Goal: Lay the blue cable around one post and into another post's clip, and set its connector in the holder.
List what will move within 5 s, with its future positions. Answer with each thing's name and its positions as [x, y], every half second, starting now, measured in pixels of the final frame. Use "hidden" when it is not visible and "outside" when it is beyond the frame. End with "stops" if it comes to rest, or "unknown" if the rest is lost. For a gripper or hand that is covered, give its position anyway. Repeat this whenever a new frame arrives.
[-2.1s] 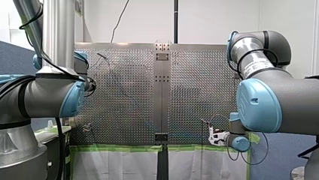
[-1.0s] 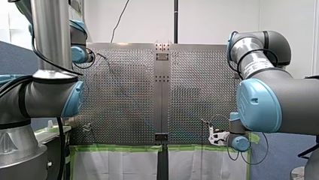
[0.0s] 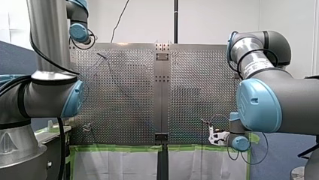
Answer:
robot's left gripper: [87, 39] [91, 40] [92, 46] [92, 46] [93, 50] [89, 53] [86, 54] [86, 54] [86, 53] [89, 58] [98, 66]

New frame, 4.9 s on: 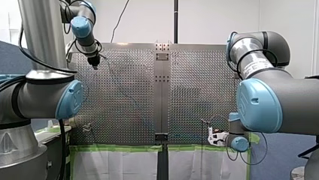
robot's left gripper: [96, 64] [109, 78] [114, 99] [113, 117] [116, 125] [133, 123] [143, 128] [147, 126] [150, 121] [151, 116] [154, 110]
robot's right gripper: [218, 134] [218, 135] [217, 135] [217, 135] [216, 135] [216, 136] [217, 136] [218, 137] [224, 140] [228, 134] [230, 133]

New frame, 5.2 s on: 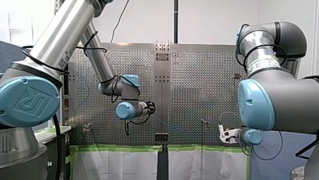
robot's left gripper: [154, 107] [156, 103] [160, 108] [166, 112] [171, 119] [168, 136] [172, 138] [178, 134] [181, 129] [178, 128] [176, 130]
robot's right gripper: [230, 134] [232, 128] [232, 125] [230, 125] stops

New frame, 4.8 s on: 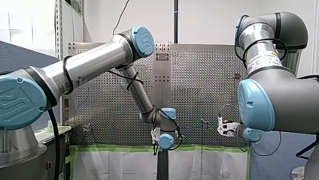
robot's left gripper: [177, 130] [174, 126] [174, 126] [174, 129] [175, 129] [175, 128] [177, 128] [184, 127] [191, 124] [191, 126] [193, 126]
robot's right gripper: [227, 125] [227, 125] [227, 125] [228, 125] [228, 125] [228, 125] [228, 125] [228, 125] [231, 125] [236, 124] [240, 123]

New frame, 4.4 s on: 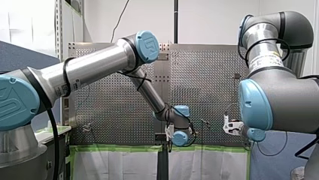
robot's left gripper: [191, 126] [193, 126] [196, 125] [197, 125] [198, 126] [197, 130] [193, 128] [192, 131] [189, 129] [190, 129] [191, 128]
robot's right gripper: [235, 124] [240, 123] [238, 123] [244, 124] [246, 123] [246, 123] [244, 122] [242, 122] [243, 122] [241, 122] [241, 125]

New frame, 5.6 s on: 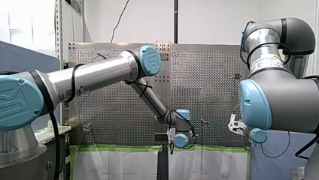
robot's left gripper: [192, 129] [190, 128] [189, 126] [191, 125] [191, 128] [191, 128] [191, 128] [190, 128] [190, 126] [190, 124] [189, 122]
robot's right gripper: [242, 125] [242, 124] [241, 123] [239, 123] [238, 122] [239, 122] [238, 126] [239, 125] [238, 123] [237, 121] [236, 120]

